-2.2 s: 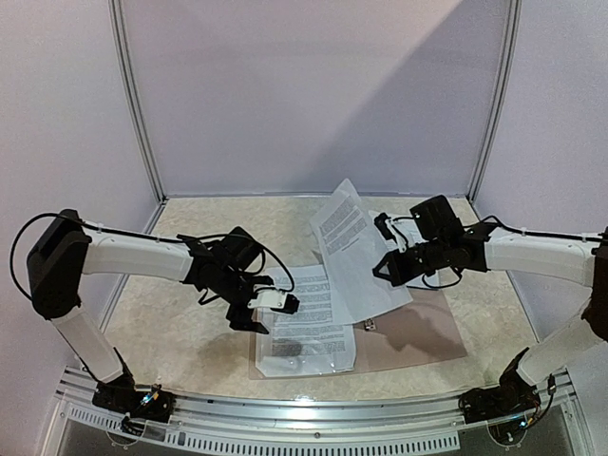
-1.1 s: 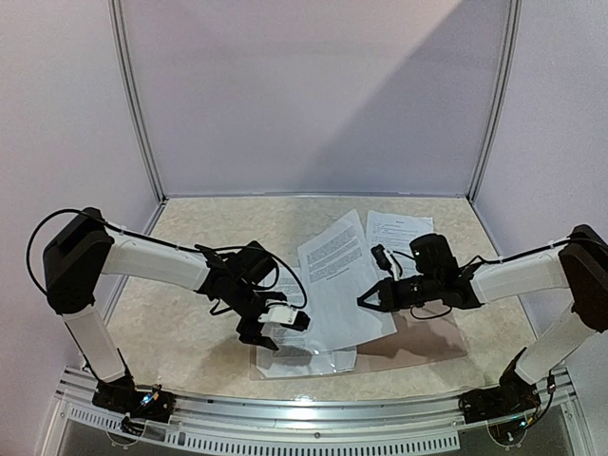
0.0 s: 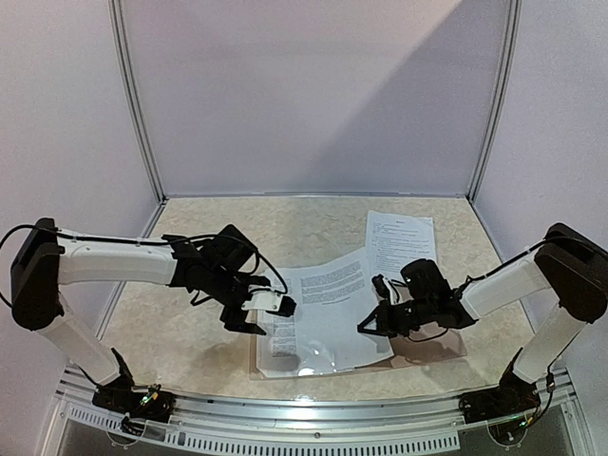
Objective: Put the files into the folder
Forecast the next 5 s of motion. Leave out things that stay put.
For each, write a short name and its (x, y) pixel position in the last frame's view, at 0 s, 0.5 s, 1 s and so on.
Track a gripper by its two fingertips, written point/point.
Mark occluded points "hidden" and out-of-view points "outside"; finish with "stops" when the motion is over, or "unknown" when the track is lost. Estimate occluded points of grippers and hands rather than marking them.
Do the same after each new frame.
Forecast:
white sheet with two printed paragraphs: (338, 312) (331, 312) (320, 304) (316, 304) (313, 315) (311, 313) (309, 312) (305, 306) (307, 307) (305, 316) (308, 323)
robot's left gripper: (273, 304)/(264, 334) (257, 323)/(250, 348) (258, 322)/(252, 347) (259, 321)/(254, 346) (260, 321)/(254, 346) (259, 322)/(254, 347) (261, 335)/(254, 359) stops
robot's right gripper: (359, 329)/(359, 329) (351, 332)/(351, 332) (339, 316)/(339, 316) (331, 326)/(331, 326) (327, 331)/(327, 331) (332, 331)/(336, 332) (333, 344)/(333, 344) (326, 333)/(327, 333) (321, 338)/(321, 338) (327, 347)/(327, 348) (330, 352)/(338, 355)

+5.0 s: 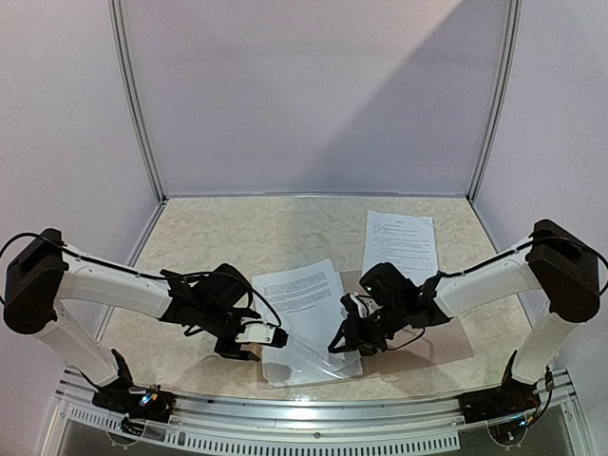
white sheet with two printed paragraphs: (308, 323) (311, 325) (312, 328) (312, 328) (311, 329) (309, 331) (310, 332) (311, 333) stops
robot's left gripper: (264, 336)/(258, 360) (256, 320)/(251, 344) (254, 314)/(250, 337) (232, 289)/(232, 307) (239, 272)/(241, 288) (250, 269)/(252, 284) (251, 265)/(254, 285) (241, 250)/(247, 272) (249, 315)/(244, 342) (263, 350)/(247, 377) (274, 351)/(259, 374)
robot's right gripper: (329, 351)/(338, 354) (343, 349)/(344, 349) (345, 358)/(347, 358) (346, 314)/(361, 314) (344, 297)/(355, 297) (335, 298)/(335, 298) (331, 301)/(333, 302) (334, 296)/(345, 295) (316, 252)/(328, 250) (317, 271)/(320, 271) (327, 278)/(327, 278)

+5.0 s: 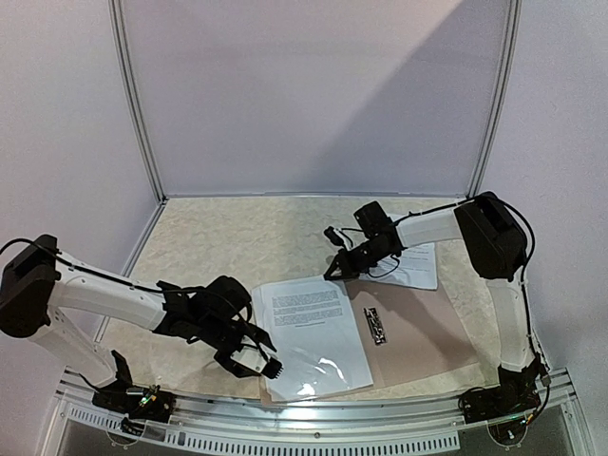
white sheet with two printed paragraphs: (314, 336) (325, 341) (330, 345) (331, 346) (331, 346) (331, 344) (331, 342) (331, 341) (330, 341) (317, 344) (269, 348)
brown folder with clear pocket and metal clip: (357, 332) (366, 335) (370, 339) (371, 340) (371, 340) (372, 340) (374, 341) (375, 341) (375, 341) (364, 341) (319, 339)
white sheet with dense printed text: (312, 336) (323, 341) (327, 345) (328, 345) (329, 345) (329, 343) (329, 342) (330, 341) (329, 341) (316, 344) (268, 348)
robot's left gripper: (274, 351)/(259, 374) (280, 348)/(268, 368) (281, 345)/(268, 365) (254, 299)/(250, 314) (267, 298)/(265, 307) (273, 297)/(272, 304) (274, 292)/(273, 298) (256, 278)/(256, 291) (241, 266)/(242, 288) (232, 269)/(233, 291) (229, 252)/(231, 274)
robot's right gripper: (327, 278)/(327, 278) (336, 277)/(336, 277) (344, 287)/(346, 287) (349, 264)/(362, 262) (355, 304)/(362, 303) (352, 305)/(352, 305) (348, 305)/(353, 305) (373, 292)/(390, 290) (389, 321)/(395, 320) (371, 327)/(375, 326) (312, 323)/(320, 322)

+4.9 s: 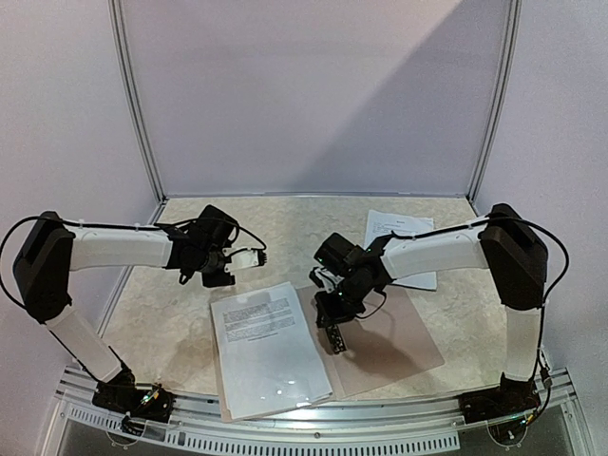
robot's left gripper: (226, 255)/(229, 277) (269, 257)/(272, 279) (286, 282)/(288, 303) (287, 281)/(288, 302) (287, 281)/(288, 302) (287, 280)/(288, 301) (285, 279)/(286, 299) (285, 279)/(286, 299) (301, 270)/(299, 294) (317, 285)/(311, 305) (314, 287)/(309, 306)
robot's right gripper: (319, 325)/(325, 324) (315, 318)/(326, 315) (336, 350)/(342, 350) (329, 344)/(334, 344) (328, 346)/(331, 346) (330, 346)/(332, 346) (335, 349)/(336, 349) (335, 346)/(337, 346) (333, 340)/(340, 341) (332, 336)/(336, 337) (333, 342)/(335, 342)

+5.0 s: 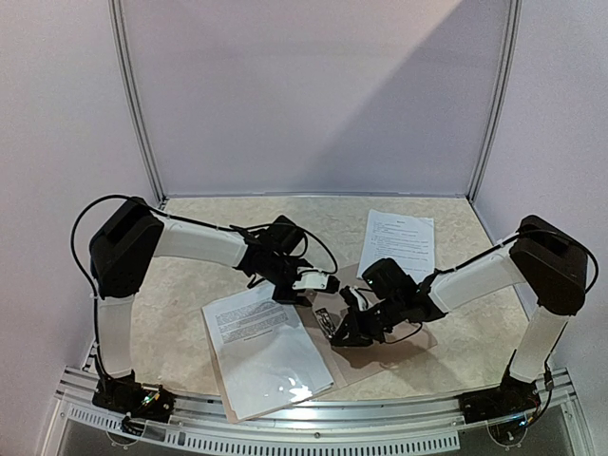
white sheet with two printed paragraphs: (266, 348) (266, 347) (267, 347) (268, 347) (270, 348) (275, 347) (276, 347) (278, 347) (284, 349) stops
brown folder with clear pocket and metal clip: (314, 330) (314, 330) (314, 329) (314, 326) (314, 323) (314, 319) (313, 318) (314, 317) (314, 315) stops
white sheet with dense printed text: (265, 348) (265, 347) (266, 347) (267, 347) (270, 348) (274, 347) (275, 347) (277, 347) (283, 349) stops
white document with title and list: (400, 249) (400, 249) (400, 249) (400, 249) (400, 249) (400, 249) (400, 249) (399, 247) (397, 242) (394, 235) (394, 235)
robot's right gripper: (333, 342)/(335, 342) (333, 342)/(334, 342) (335, 342)/(335, 342) (336, 343)/(337, 343) (340, 332)/(341, 332) (342, 326)/(343, 326) (341, 321)/(343, 321) (343, 322)/(344, 322) (346, 313)/(347, 313) (345, 307)/(345, 307) (342, 306)/(343, 307)

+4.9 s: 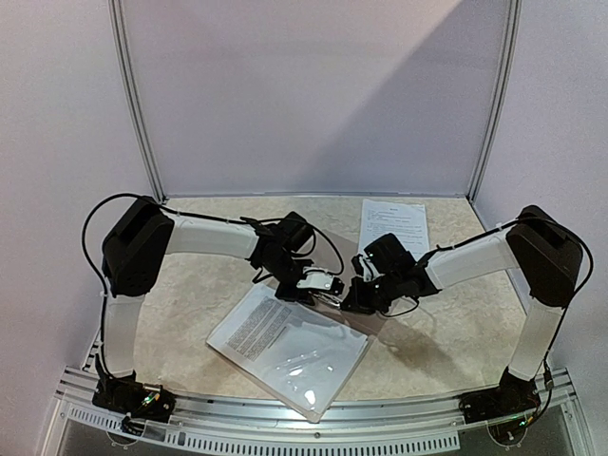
robot's left gripper: (315, 293)/(311, 304) (315, 292)/(311, 303) (316, 295)/(313, 302) (316, 294)/(313, 302) (317, 294)/(314, 301) (317, 294)/(314, 301) (317, 294)/(314, 301) (318, 291)/(313, 302) (310, 286)/(305, 302) (293, 270)/(298, 275) (290, 269)/(296, 273)

